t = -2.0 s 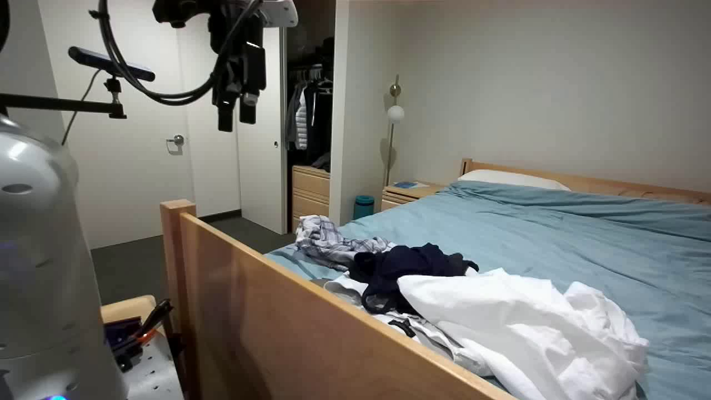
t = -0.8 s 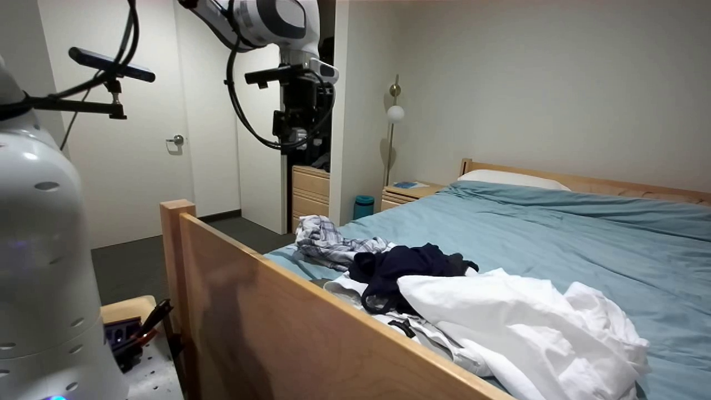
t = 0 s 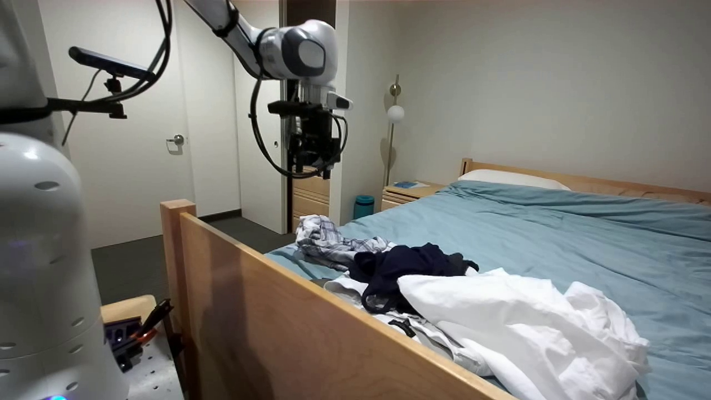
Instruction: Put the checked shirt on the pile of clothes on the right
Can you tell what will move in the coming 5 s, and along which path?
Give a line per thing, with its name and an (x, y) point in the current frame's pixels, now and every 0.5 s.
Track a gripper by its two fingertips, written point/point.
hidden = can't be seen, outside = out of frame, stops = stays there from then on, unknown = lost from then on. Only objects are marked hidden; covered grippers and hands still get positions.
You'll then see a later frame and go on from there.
grey and white checked shirt: (337, 246) (337, 246) (337, 246) (337, 246) (337, 247) (337, 246) (347, 240) (373, 216) (412, 164) (439, 171) (418, 196)
gripper: (325, 179)/(301, 174) (338, 219)/(319, 208) (345, 244)/(328, 233) (346, 257)/(332, 247) (344, 253)/(337, 248) (342, 248)/(340, 247) (360, 222)/(358, 221) (391, 175)/(389, 174) (422, 104)/(420, 103) (449, 85)/(447, 84) (422, 156)/(421, 154)

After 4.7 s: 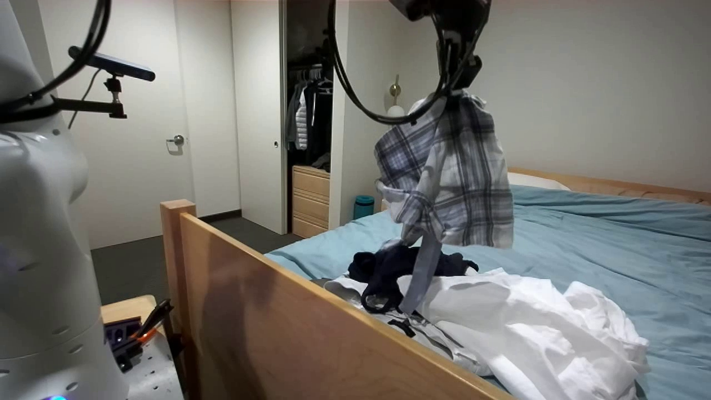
grey and white checked shirt: (447, 181) (404, 204) (362, 226) (366, 235) (364, 240) (362, 244) (361, 248) (362, 252) (362, 253) (361, 250) (378, 232)
gripper: (451, 108)/(450, 106) (398, 168)/(397, 167) (359, 185)/(358, 184) (390, 201)/(388, 200) (373, 211)/(364, 204) (365, 224)/(348, 211) (370, 249)/(348, 240) (373, 257)/(350, 250) (366, 252)/(354, 248) (358, 245)/(354, 242) (387, 209)/(383, 205)

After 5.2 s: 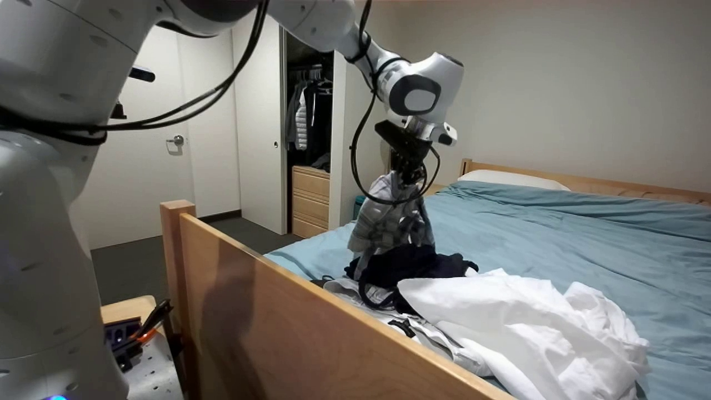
grey and white checked shirt: (390, 223) (427, 180) (424, 170) (473, 146) (595, 139) (633, 142) (667, 182) (648, 216) (608, 246) (560, 275) (535, 297)
gripper: (399, 191)/(395, 187) (439, 144)/(436, 139) (429, 124)/(426, 119) (483, 102)/(479, 97) (663, 21)/(655, 15) (696, 24)/(689, 17) outside outside (607, 165)/(597, 158) (557, 192)/(550, 185) (481, 247)/(473, 235)

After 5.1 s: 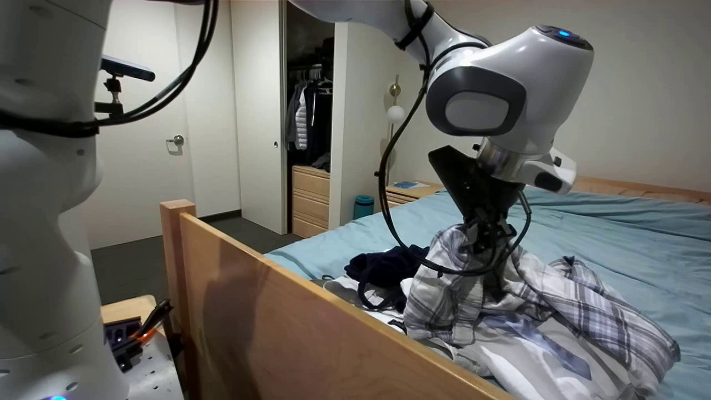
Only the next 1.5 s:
gripper: (476, 252)/(466, 235) (453, 226)/(437, 196) (395, 223)/(380, 195) (370, 256)/(348, 231)

